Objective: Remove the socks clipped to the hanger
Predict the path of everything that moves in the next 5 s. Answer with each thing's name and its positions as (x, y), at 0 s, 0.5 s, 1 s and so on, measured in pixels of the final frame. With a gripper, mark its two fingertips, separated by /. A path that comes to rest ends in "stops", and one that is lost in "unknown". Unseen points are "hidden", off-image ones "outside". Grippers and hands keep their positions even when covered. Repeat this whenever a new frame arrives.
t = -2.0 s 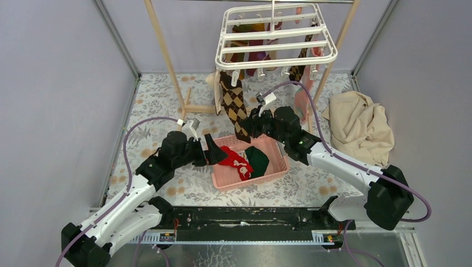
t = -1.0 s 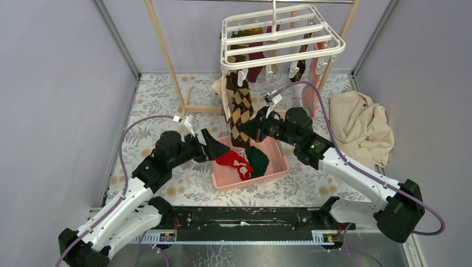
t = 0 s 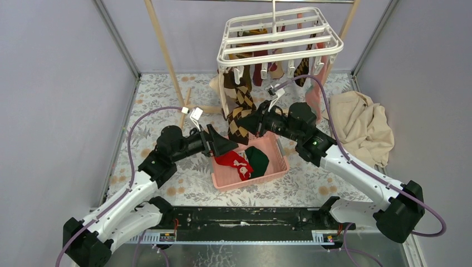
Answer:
robot's left gripper: (230, 144)/(239, 146) (231, 144)/(239, 147) (234, 144)/(240, 147) (238, 140)/(243, 144) (241, 141)/(241, 141) (241, 136)/(241, 136) (243, 138)/(243, 138) (242, 142)/(242, 142) (243, 143)/(243, 143) (245, 145)/(245, 145) (246, 147)/(246, 147)
robot's right gripper: (237, 121)/(237, 121) (242, 123)/(242, 123) (243, 128)/(243, 128) (236, 131)/(236, 131) (234, 130)/(235, 130) (242, 120)/(253, 113) (235, 94)/(246, 86) (233, 80)/(245, 74) (231, 75)/(243, 68) stops

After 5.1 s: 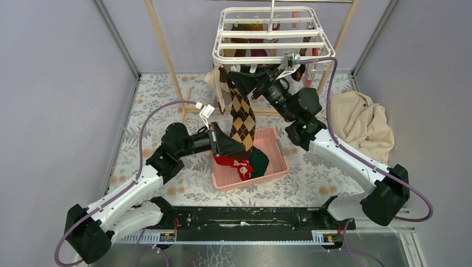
brown argyle sock: (242, 117) (243, 118) (243, 119) (242, 120) (242, 122) (241, 124) (239, 129) (236, 140) (236, 155) (235, 166) (236, 168)
cream sock with brown toe: (217, 87) (216, 87) (216, 86) (216, 87) (218, 87) (220, 87) (220, 87) (221, 87) (223, 89) (226, 90) (231, 92)
robot's left gripper: (247, 147)/(247, 147) (248, 150)/(248, 150) (249, 151)/(249, 151) (248, 152)/(248, 152) (248, 155)/(248, 155) (247, 156)/(247, 156) (243, 159)/(243, 159) (239, 164)/(239, 164) (241, 164)/(241, 164) (246, 161)/(246, 161) (251, 159)/(252, 159)
robot's right gripper: (230, 71)/(239, 66) (232, 69)/(235, 67) (230, 71)/(237, 66) (229, 70)/(237, 65) (231, 67)/(237, 64) (232, 66)/(236, 64) (232, 67)/(236, 65) (232, 67)/(236, 65) (231, 78)/(241, 73) (240, 105)/(253, 100) (251, 122)/(264, 118)

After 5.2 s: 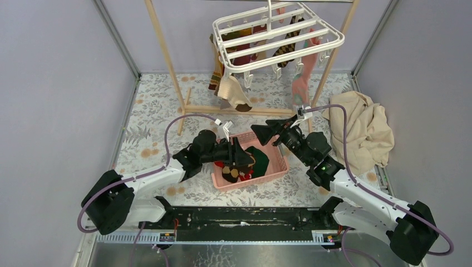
cream sock with brown toe: (234, 93) (228, 94) (225, 93) (222, 91) (219, 88) (219, 87) (224, 90) (233, 92) (239, 93) (244, 94) (252, 93)
grey sock with red stripes: (224, 90) (225, 98) (224, 94) (223, 91) (220, 91) (219, 90) (221, 94) (225, 94) (228, 94) (231, 93) (234, 96)
robot's left gripper: (249, 161)/(255, 161) (246, 162)/(258, 164) (240, 158)/(252, 162) (234, 157)/(246, 162) (228, 154)/(240, 158) (230, 155)/(242, 160) (229, 152)/(242, 157) (225, 139)/(240, 143) (224, 130)/(240, 133) (225, 112)/(244, 115) (214, 106)/(236, 108)
robot's right gripper: (253, 125)/(267, 120) (254, 126)/(269, 121) (244, 116)/(259, 108) (232, 102)/(247, 93) (230, 99)/(235, 95) (234, 97)/(234, 97) (241, 100)/(242, 100) (251, 102)/(252, 102) (263, 98)/(264, 98) (267, 96)/(267, 96) (269, 96)/(269, 96)

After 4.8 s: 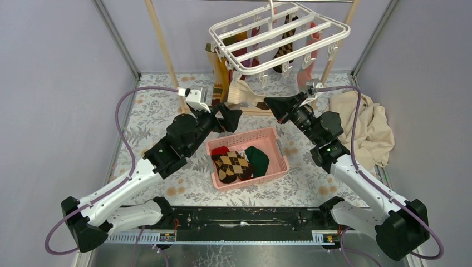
cream sock with brown toe: (246, 94) (257, 91) (266, 91) (270, 90) (271, 90) (271, 91) (270, 92) (263, 97) (253, 100) (243, 97) (236, 100)
grey sock with red stripes: (233, 92) (235, 100) (245, 101) (247, 102) (248, 101) (248, 101) (247, 100) (241, 101) (232, 101) (221, 101) (209, 98)
robot's left gripper: (221, 108)/(242, 111) (206, 107)/(228, 108) (200, 109)/(222, 107) (199, 106)/(220, 102) (215, 102)/(234, 101) (235, 117)/(251, 120) (238, 120)/(255, 122) (246, 113)/(246, 113) (237, 113)/(237, 113) (223, 114)/(223, 114) (213, 115)/(213, 115)
robot's right gripper: (266, 97)/(266, 97) (273, 94)/(273, 94) (285, 82)/(285, 82) (297, 72)/(297, 72) (296, 71)/(296, 71) (295, 75)/(295, 75) (294, 76)/(294, 76) (294, 77)/(294, 77) (294, 85)/(298, 87) (282, 98)/(286, 98) (275, 93)/(277, 90)

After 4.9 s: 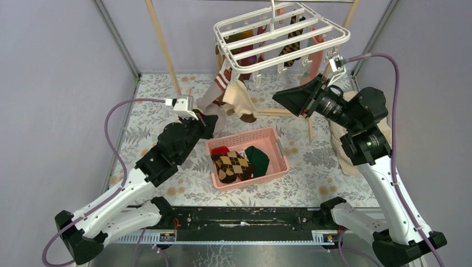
white clip hanger: (280, 36) (275, 37) (270, 38) (256, 38) (257, 36) (253, 37) (249, 37) (243, 36) (235, 34) (228, 32) (226, 33)
cream sock with brown toe: (238, 100) (229, 95) (222, 89) (210, 86) (209, 91) (220, 97) (232, 104) (240, 106) (246, 104) (251, 102) (237, 101)
grey sock with red stripes: (214, 100) (197, 90) (185, 80) (171, 77) (179, 91) (186, 97) (192, 103) (206, 109) (226, 114) (246, 120) (232, 118)
robot's left gripper: (218, 116)/(218, 116) (193, 105)/(193, 105) (170, 97)/(170, 97) (155, 93)/(155, 93) (176, 99)/(176, 99) (183, 105)/(183, 105) (188, 111)/(188, 111) (192, 115)/(192, 115) (228, 125)/(228, 125) (263, 140)/(263, 140) (239, 137)/(239, 137)
robot's right gripper: (274, 95)/(276, 92) (274, 78)/(278, 75) (276, 73)/(280, 69) (273, 72)/(277, 68) (270, 67)/(274, 64) (270, 57)/(275, 57) (276, 51)/(283, 52) (294, 38)/(301, 41) (289, 32)/(295, 35) (286, 28)/(292, 30) (284, 30)/(290, 32)

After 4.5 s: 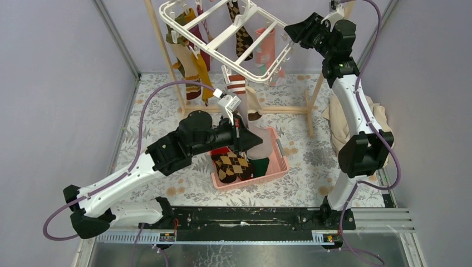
white clip hanger: (227, 32) (226, 34) (225, 35) (225, 37) (236, 42) (245, 44) (246, 43) (252, 43) (260, 44) (264, 44) (268, 44)
cream sock with brown toe: (251, 102) (236, 101) (220, 99) (220, 95) (227, 101) (231, 107) (230, 107) (235, 106) (233, 106) stops
grey sock with red stripes: (247, 120) (231, 118) (215, 115) (213, 119) (222, 120) (228, 124) (233, 126) (235, 125) (235, 125) (232, 124) (224, 121)
wooden hanging rack: (249, 66) (251, 67) (252, 68) (257, 71) (264, 72) (268, 72) stops
robot's left gripper: (263, 140)/(263, 140) (237, 137)/(237, 137) (222, 135)/(222, 135) (230, 135)/(230, 135) (235, 137)/(235, 137) (240, 138)/(240, 138) (244, 138)/(244, 138) (245, 138)/(245, 138) (245, 138)/(245, 138) (242, 138)/(242, 138) (222, 140)/(222, 140)
robot's right gripper: (286, 28)/(292, 30) (284, 30)/(290, 33) (283, 36)/(290, 40) (286, 34)/(294, 38) (286, 38)/(290, 42) (303, 43)/(302, 47) (305, 56)/(313, 61) (306, 58)/(314, 60) (316, 52)/(327, 54) (321, 62)/(333, 66) (320, 68)/(324, 68)

